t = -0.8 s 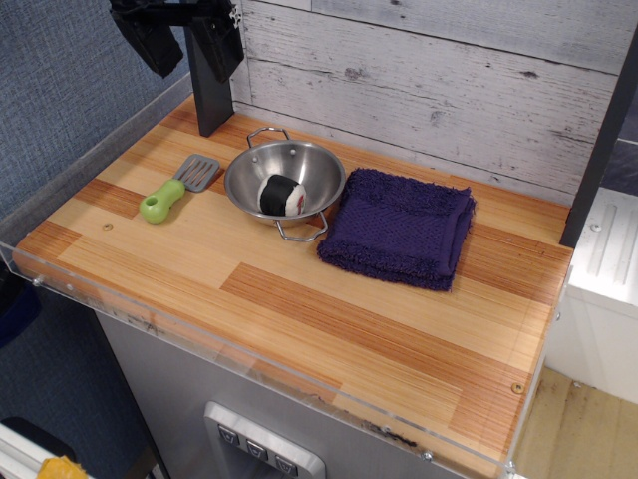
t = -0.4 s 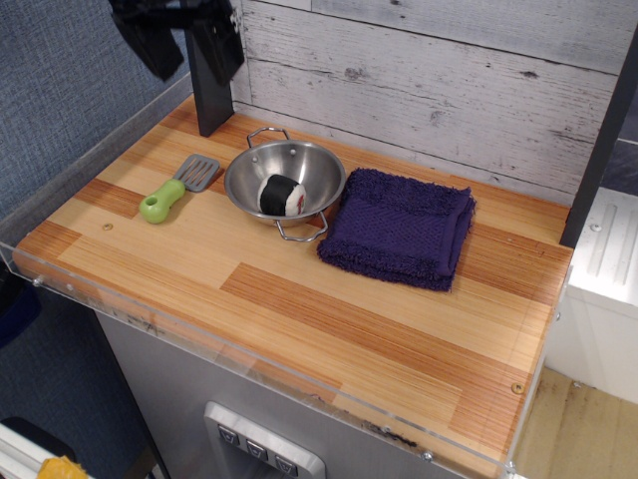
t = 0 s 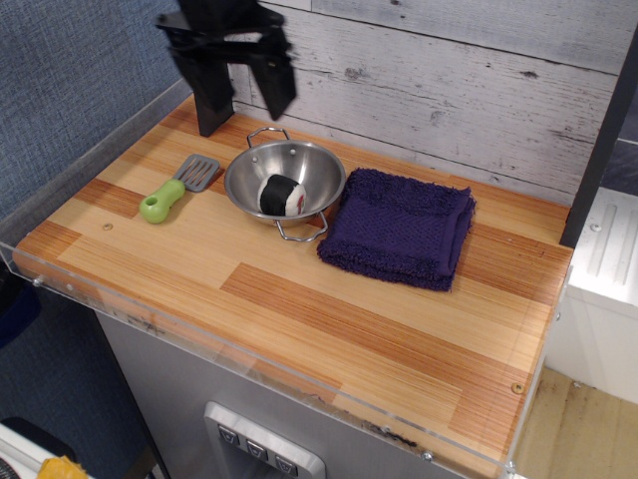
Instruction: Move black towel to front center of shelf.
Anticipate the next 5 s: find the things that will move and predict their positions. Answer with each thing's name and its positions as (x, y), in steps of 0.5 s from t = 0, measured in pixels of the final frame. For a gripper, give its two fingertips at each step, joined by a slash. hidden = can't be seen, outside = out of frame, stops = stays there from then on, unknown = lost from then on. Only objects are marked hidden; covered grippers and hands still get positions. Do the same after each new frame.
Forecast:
dark purple towel: (398, 228) (398, 228) (398, 228) (398, 228) (397, 231) (388, 251) (369, 285) (333, 300) (292, 297) (274, 294) (271, 291)
black robot gripper: (218, 110)/(277, 119) (287, 151)/(347, 173) (338, 187)/(395, 213) (361, 209)/(415, 237) (365, 219)/(417, 252) (355, 238)/(407, 275) (334, 270)/(386, 311) (297, 286)/(349, 326) (255, 286)/(307, 323) (236, 285)/(288, 320) (221, 261)/(277, 293)

